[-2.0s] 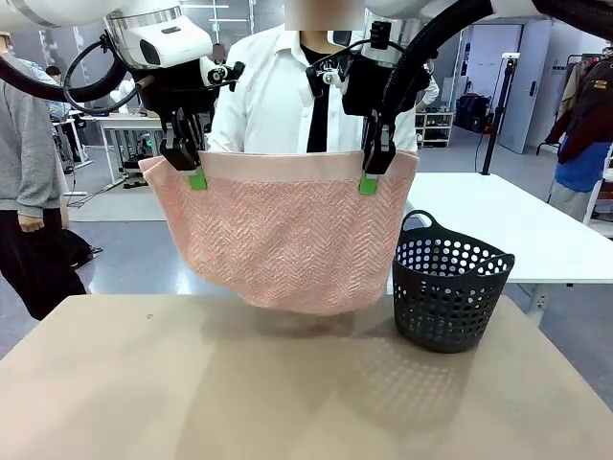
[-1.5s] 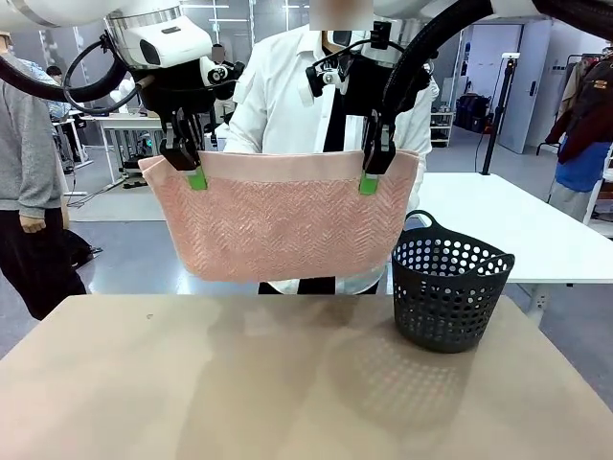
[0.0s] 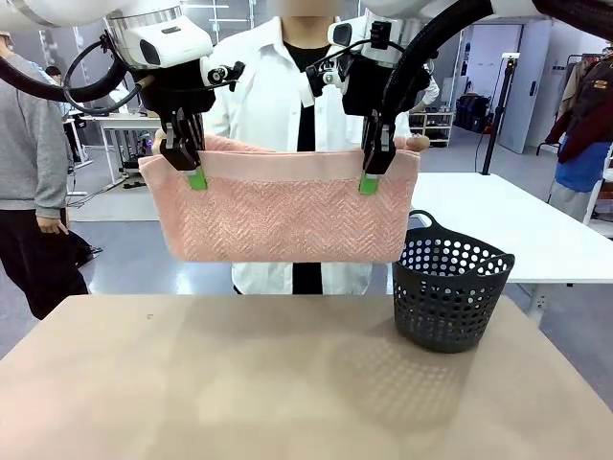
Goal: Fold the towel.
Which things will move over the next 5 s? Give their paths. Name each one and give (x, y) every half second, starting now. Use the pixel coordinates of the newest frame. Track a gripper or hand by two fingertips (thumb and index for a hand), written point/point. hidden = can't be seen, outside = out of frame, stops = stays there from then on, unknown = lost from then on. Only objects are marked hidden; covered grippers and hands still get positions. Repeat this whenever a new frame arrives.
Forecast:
pink towel: (284, 203) (282, 213) (282, 217) (282, 216) (287, 212) (289, 207) (257, 269) (257, 344) (265, 329) (291, 325) (298, 319)
hand on the left: (170, 134)/(161, 145) (153, 151)/(148, 166) (147, 161)/(162, 180) (148, 160)/(164, 179) (159, 163)/(174, 182) (162, 159)/(177, 175) (157, 259)/(134, 274) (192, 326)/(166, 332) (221, 297)/(201, 314) (289, 276)/(287, 297) (294, 302)/(293, 317)
hand on the right: (407, 140)/(404, 145) (409, 153)/(408, 169) (407, 157)/(392, 172) (406, 157)/(390, 173) (409, 158)/(393, 172) (414, 156)/(396, 169) (352, 237)/(369, 254) (334, 323)/(356, 337) (320, 312)/(341, 324) (326, 309)/(338, 318) (324, 293)/(336, 306)
robot's left gripper: (202, 187)/(203, 186) (202, 187)/(203, 186) (202, 187)/(203, 186) (198, 193)/(206, 177) (197, 187)/(206, 167) (142, 97)/(145, 70) outside outside outside stops
robot's right gripper: (367, 191)/(367, 193) (367, 191)/(367, 193) (367, 191)/(367, 192) (366, 187)/(368, 196) (369, 169)/(372, 194) (417, 78)/(411, 101) (594, 21)/(560, 27) outside stops

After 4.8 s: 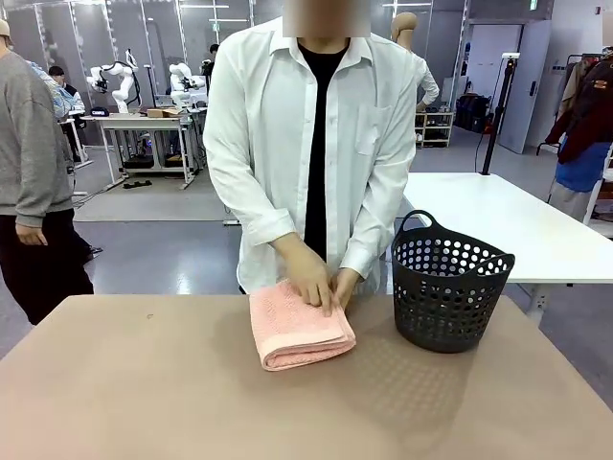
pink towel: (299, 326) (296, 310) (285, 356) (284, 372) (283, 381) stops
black perforated basket: (448, 287) (448, 287) (448, 287) (448, 287) (448, 287) (447, 283) (445, 260) (456, 206) (466, 178) (471, 182) (474, 182)
hand on the left: (323, 299)/(329, 314) (250, 306)/(240, 320) (269, 310)/(236, 336) (249, 304)/(233, 323) (250, 296)/(248, 310) (287, 286)/(291, 297) (338, 272)/(334, 281) (367, 264)/(363, 271) (389, 256)/(387, 263) (395, 257)/(391, 264) (397, 260)/(391, 267)
hand on the right: (333, 300)/(339, 312) (311, 283)/(330, 295) (320, 328)/(340, 353) (340, 298)/(350, 316) (373, 262)/(386, 269) (412, 223)/(441, 221) (409, 215)/(423, 218) (421, 178)/(430, 176) (433, 159)/(438, 151) (426, 176)/(426, 169) (415, 190)/(410, 186)
robot's left gripper: outside outside outside outside outside outside outside (58, 203)/(22, 205) (157, 283)/(123, 289) (214, 325)/(179, 333) (224, 325)/(189, 333)

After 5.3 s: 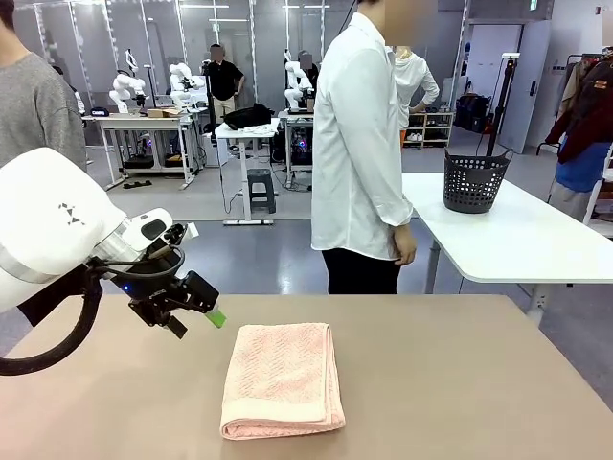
pink towel: (283, 381) (283, 381) (283, 381) (283, 381) (283, 381) (287, 381) (283, 381) (232, 377) (181, 373) (112, 366) (86, 365)
hand on the left: (399, 257)/(396, 264) (388, 268)/(383, 277) (378, 281)/(376, 293) (383, 275)/(379, 285) (383, 259)/(379, 268) (381, 251)/(377, 258) (376, 251)/(371, 258) (378, 253)/(374, 261) stops
robot's left gripper: (223, 325)/(188, 333) (231, 326)/(198, 338) (243, 335)/(215, 351) (251, 342)/(226, 358) (259, 356)/(236, 375) (265, 369)/(261, 374) (268, 367)/(264, 372) (252, 367)/(251, 368) (169, 359)/(166, 362) (82, 353)/(79, 356) (57, 352)/(54, 355)

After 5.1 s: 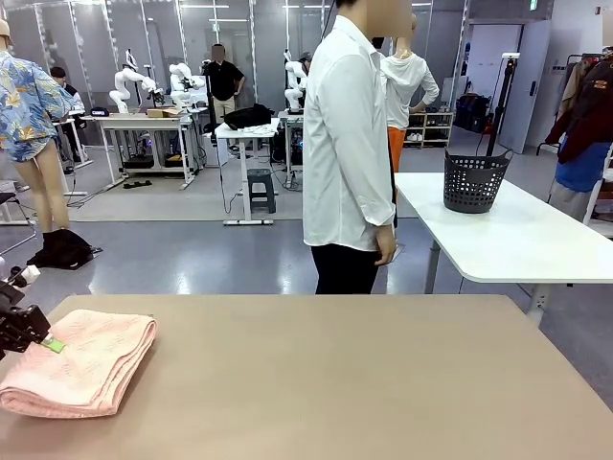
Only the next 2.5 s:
robot's left gripper: (59, 352)/(56, 354) (57, 353)/(54, 355) (64, 342)/(47, 357) (47, 321)/(20, 333) (45, 319)/(12, 331) (45, 320)/(11, 333)

